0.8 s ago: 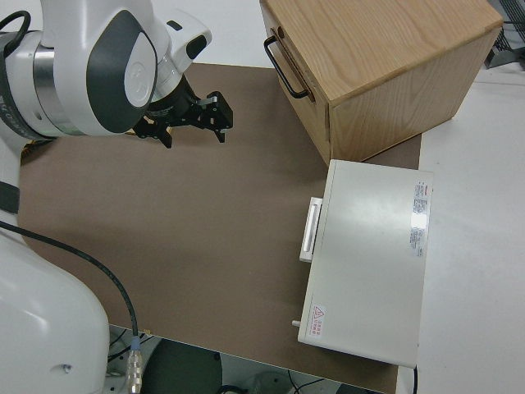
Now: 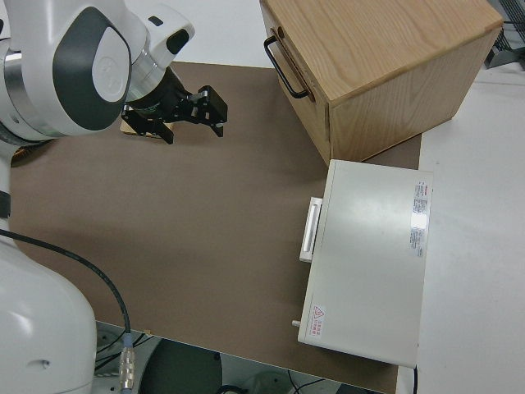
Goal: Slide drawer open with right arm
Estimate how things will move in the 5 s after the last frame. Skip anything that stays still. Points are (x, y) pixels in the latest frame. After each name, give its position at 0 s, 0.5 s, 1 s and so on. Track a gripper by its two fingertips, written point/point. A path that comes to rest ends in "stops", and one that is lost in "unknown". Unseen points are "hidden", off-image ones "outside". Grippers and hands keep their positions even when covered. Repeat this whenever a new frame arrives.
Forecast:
wooden drawer with black handle: (352, 46) (352, 46) (352, 46) (352, 46) (352, 46) (352, 46) (352, 46) (352, 46) (352, 46) (348, 48) (334, 55)
robot's right gripper: (221, 133)/(174, 140) (220, 129)/(179, 140) (210, 114)/(185, 135) (214, 90)/(205, 120) (204, 90)/(208, 117) (209, 82)/(217, 108) (244, 62)/(251, 89) (267, 47)/(273, 75) (278, 46)/(282, 67) (285, 51)/(287, 61) (279, 58)/(280, 63)

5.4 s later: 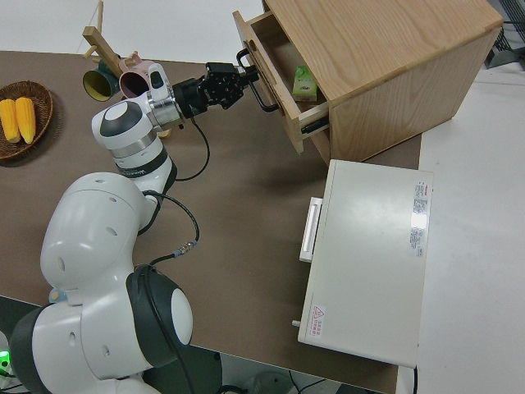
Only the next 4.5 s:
wooden drawer with black handle: (324, 60) (297, 73) (271, 86) (246, 98) stops
small green carton: (306, 85) (280, 98) (253, 111) (229, 124) stops
robot's right gripper: (258, 69)/(259, 74) (224, 87)/(225, 92) (196, 103)/(198, 108) (177, 115)/(179, 119) (175, 117)/(177, 122) (151, 112)/(165, 134) (131, 133)/(141, 156) (136, 135)/(121, 156) (184, 144)/(140, 151) (208, 150)/(162, 146)

